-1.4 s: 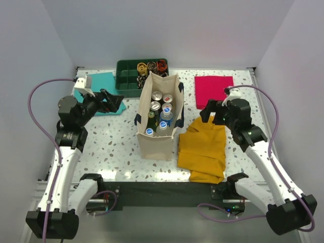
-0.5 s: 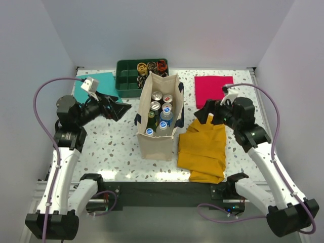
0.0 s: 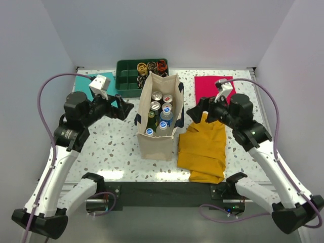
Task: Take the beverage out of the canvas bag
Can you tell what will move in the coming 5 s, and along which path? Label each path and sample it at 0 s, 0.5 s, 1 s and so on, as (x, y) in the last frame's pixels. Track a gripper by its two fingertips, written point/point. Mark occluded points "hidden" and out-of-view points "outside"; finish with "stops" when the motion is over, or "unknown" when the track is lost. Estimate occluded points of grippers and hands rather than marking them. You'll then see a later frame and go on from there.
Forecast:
robot's left gripper: (117, 98)/(133, 105) (127, 107)/(145, 114) (129, 113)/(147, 121) (134, 125)/(150, 133) (138, 131)/(154, 140) (144, 135)/(160, 145) (132, 128)/(150, 136) (136, 116)/(156, 125) (139, 108)/(159, 118) (146, 100)/(166, 108) (148, 116)/(166, 124)
robot's right gripper: (187, 111)/(202, 108) (181, 119)/(198, 113) (175, 118)/(191, 110) (176, 128)/(190, 117) (179, 135)/(192, 122) (167, 133)/(180, 122) (172, 134)/(184, 122) (169, 139)/(180, 128) (168, 136)/(179, 123) (175, 122)/(191, 110) (187, 107)/(205, 101)

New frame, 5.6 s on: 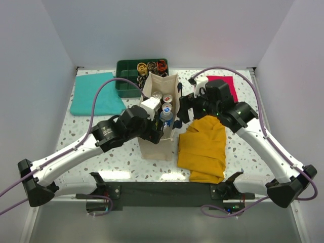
robot's left gripper: (146, 125)/(163, 134) (148, 125)/(165, 133) (145, 125)/(162, 134) (144, 126)/(160, 134) (147, 128)/(160, 135) (150, 130)/(156, 133) (149, 127)/(154, 130) (147, 122)/(153, 125) (148, 128)/(153, 131) (147, 128)/(157, 134) (144, 129)/(155, 135)

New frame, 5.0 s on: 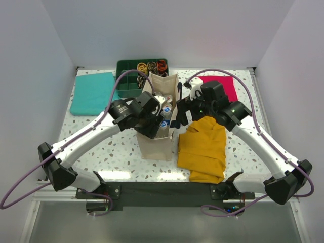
clear water bottle with blue cap: hidden hidden hidden hidden (149, 131) (147, 125) (146, 119) (146, 112) (145, 105) (140, 98) (119, 96)
robot's left gripper: (144, 129)/(155, 135) (147, 132)/(154, 137) (147, 132)/(153, 136) (145, 124)/(151, 127) (145, 122)/(151, 125) (142, 113)/(148, 117) (139, 108)/(145, 112) (141, 98)/(147, 102) (140, 90)/(147, 94) (135, 82)/(143, 85) (109, 73)/(117, 75)
robot's right gripper: (177, 118)/(192, 109) (177, 118)/(192, 109) (177, 118)/(191, 110) (177, 118)/(192, 109) (178, 117)/(193, 108) (176, 111)/(192, 104) (182, 111)/(198, 105) stops

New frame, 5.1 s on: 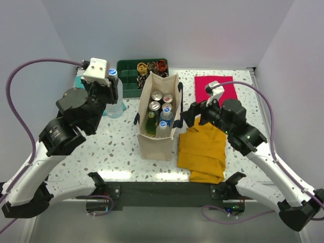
clear water bottle with blue cap: (114, 95) (119, 103) (119, 100) (126, 102) (129, 100) (130, 98) stops
robot's left gripper: (108, 76)/(117, 78) (116, 84)/(124, 85) (113, 89)/(120, 89) (120, 93)/(126, 93) (123, 89)/(129, 90) (125, 87)/(130, 87) (124, 85)/(130, 86) (122, 83)/(131, 84) (118, 78)/(132, 79) (124, 73)/(136, 75) (139, 86)/(152, 93)

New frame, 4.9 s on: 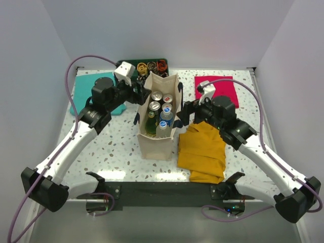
water bottle with blue label: (166, 120) (166, 120) (166, 120) (166, 120) (166, 120) (166, 120) (166, 120) (167, 120) (167, 119) (166, 116) (166, 113)
robot's left gripper: (137, 85)/(151, 90) (151, 97)/(162, 105) (163, 103)/(175, 113) (161, 106)/(174, 115) (162, 107)/(174, 117) (163, 107)/(174, 116) (164, 108)/(173, 115) (167, 109)/(172, 113) (166, 110)/(171, 114) (164, 106)/(169, 110) (164, 102)/(169, 106)

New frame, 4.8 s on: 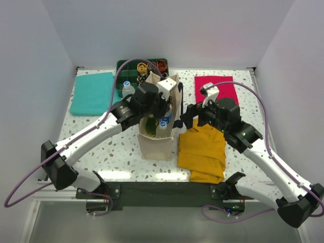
water bottle with blue label: (166, 115) (165, 110) (153, 104) (141, 98) (122, 95) (122, 101) (122, 99) (128, 101) (130, 104) (134, 107) (137, 109)
robot's left gripper: (164, 105)/(169, 108) (162, 97)/(168, 101) (152, 88)/(158, 92) (135, 77)/(142, 81) (113, 76)/(121, 78) (115, 81)/(122, 82) (116, 81)/(123, 81) (122, 84)/(129, 85) (125, 88)/(131, 89) (131, 92)/(137, 93) (135, 93)/(140, 95)

